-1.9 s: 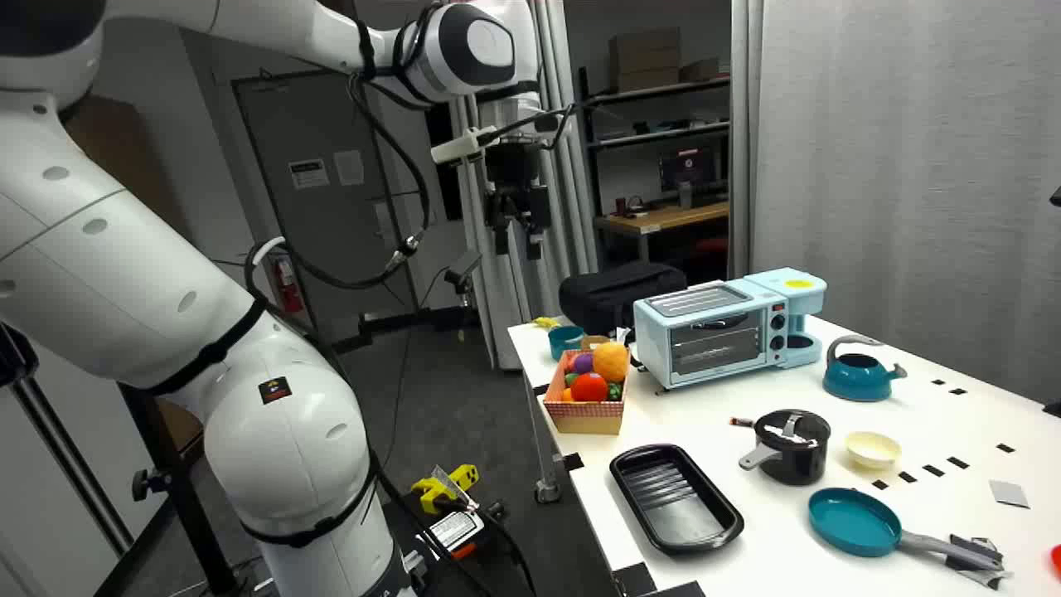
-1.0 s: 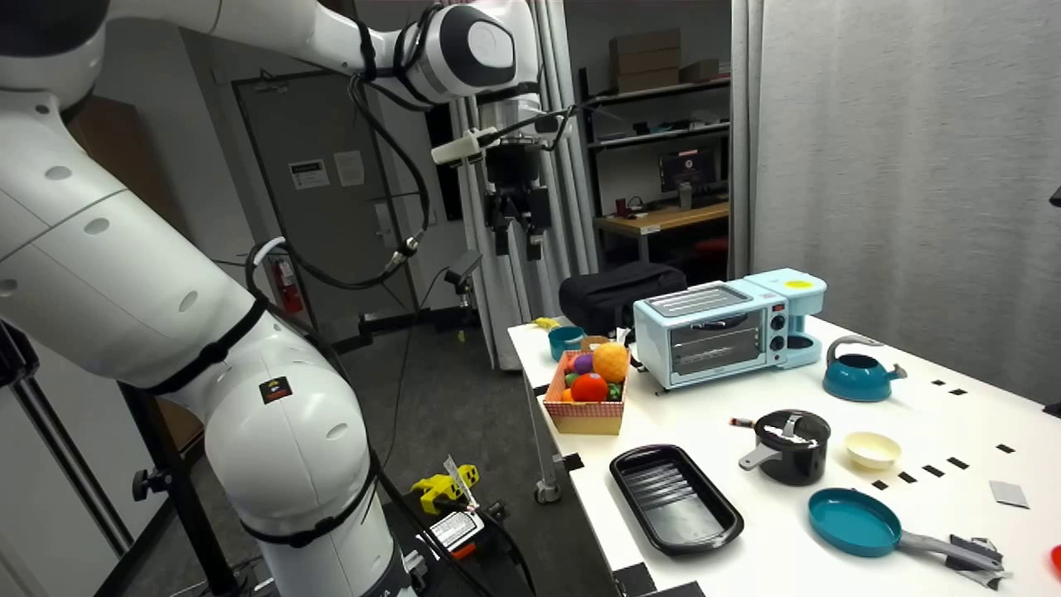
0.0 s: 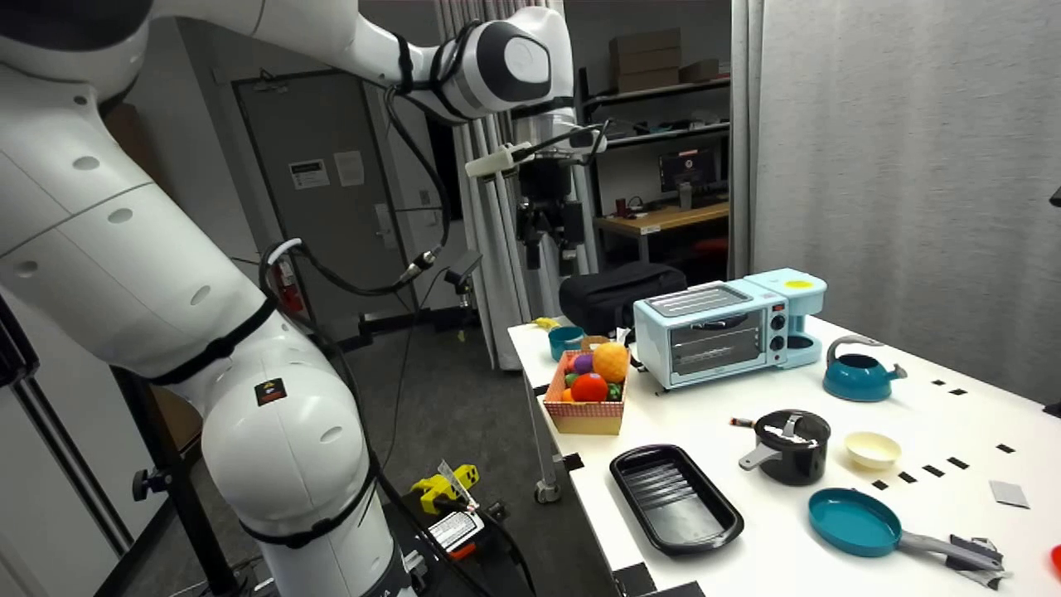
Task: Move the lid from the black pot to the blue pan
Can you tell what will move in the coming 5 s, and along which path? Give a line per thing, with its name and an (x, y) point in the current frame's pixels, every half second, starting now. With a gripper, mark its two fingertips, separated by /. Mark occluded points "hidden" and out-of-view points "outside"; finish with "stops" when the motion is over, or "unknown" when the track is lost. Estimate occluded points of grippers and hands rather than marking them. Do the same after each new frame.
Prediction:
gripper: (567, 273)/(536, 267) (634, 309)/(602, 298) (685, 322)/(650, 310) (691, 321)/(656, 309) (691, 321)/(656, 309) (691, 324)/(656, 312) (700, 341)/(665, 328) (729, 354)/(689, 341) (785, 361)/(732, 355) (798, 363)/(744, 358) (794, 368)/(741, 362)

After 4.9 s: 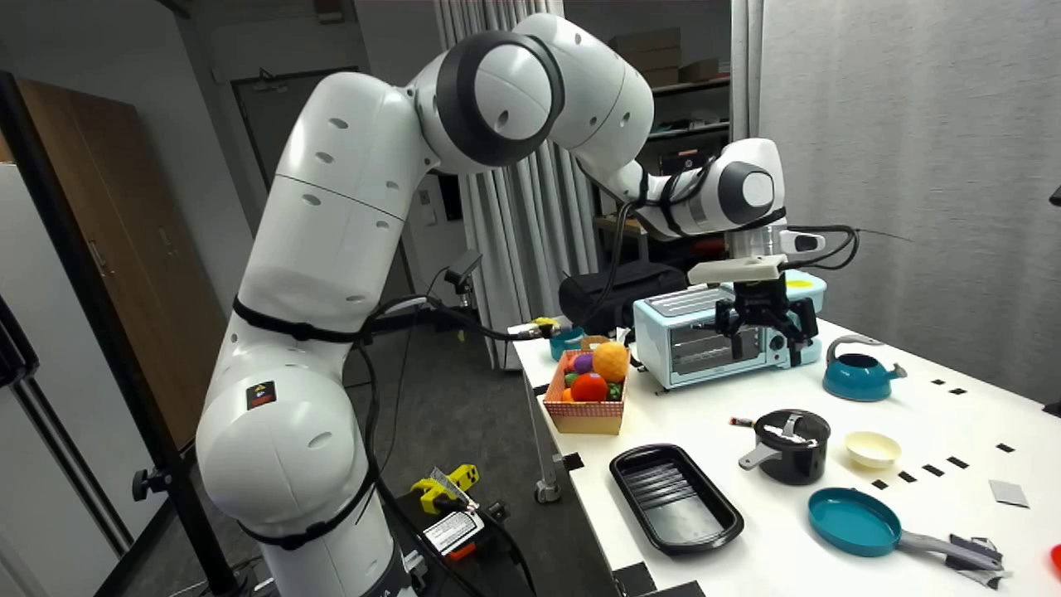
glass pot lid: (792, 429) (792, 429) (792, 429) (792, 429) (792, 429) (792, 429) (792, 429) (792, 429) (795, 424) (815, 411) (833, 433)
gripper: (796, 364)/(743, 359) (788, 380)/(735, 374) (794, 397)/(742, 390) (803, 408)/(751, 400) (816, 411)/(764, 402) (818, 415)/(766, 406) (814, 421)/(769, 413) (800, 422)/(784, 419) (801, 415)/(792, 413) (825, 404)/(816, 402) (844, 435)/(836, 431)

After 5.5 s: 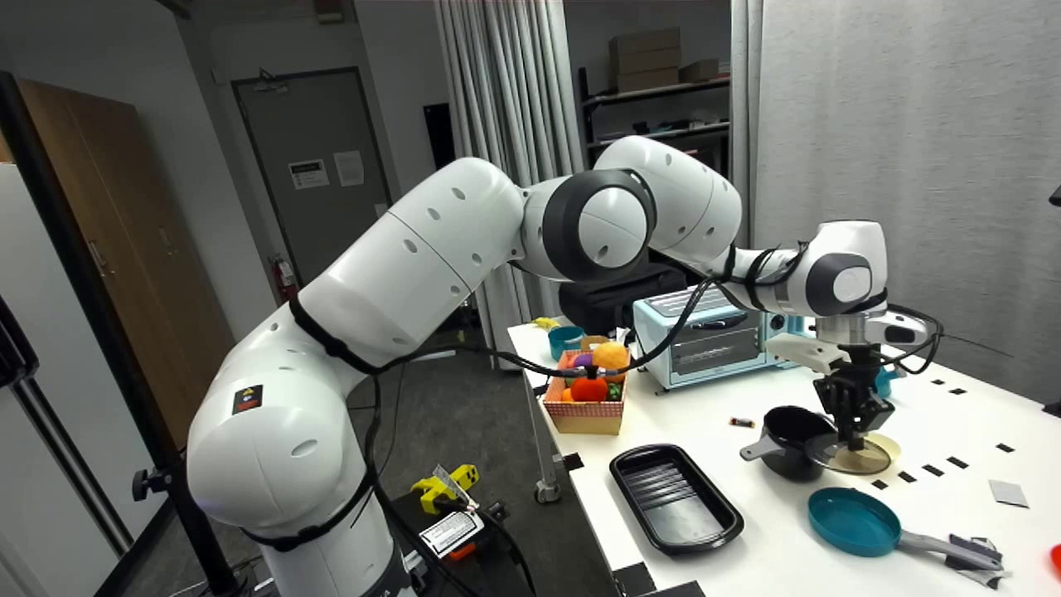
glass pot lid: (849, 453) (848, 446) (854, 439) (853, 466) (852, 493) (857, 497) (866, 489) (870, 489) (861, 494) (855, 506) (855, 514)
gripper: (857, 449)/(849, 445) (855, 440)/(848, 436) (862, 436)/(855, 431) (876, 460)/(869, 455) (869, 489)/(862, 484) (867, 496)/(860, 490) (876, 484)/(870, 478) (882, 487)/(875, 481) (869, 490)/(863, 484) (867, 501)/(860, 496) (865, 521)/(850, 507)

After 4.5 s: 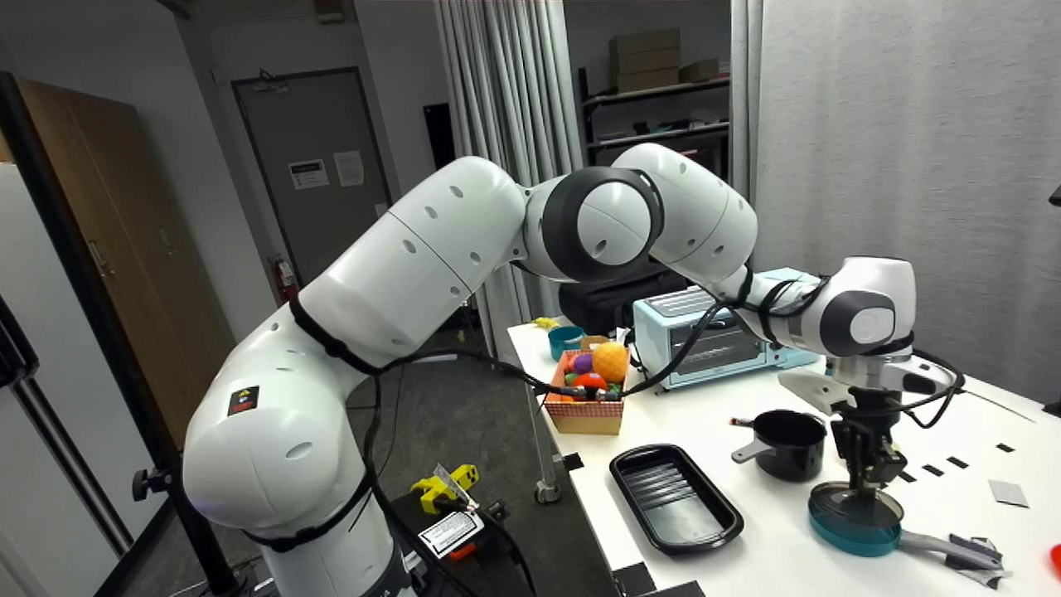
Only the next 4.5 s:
gripper: (866, 500)/(860, 494) (865, 520)/(851, 508) (875, 523)/(841, 493) (875, 479)/(838, 450) (870, 410)/(833, 385) (868, 360)/(827, 338) (868, 339)/(823, 318) stops

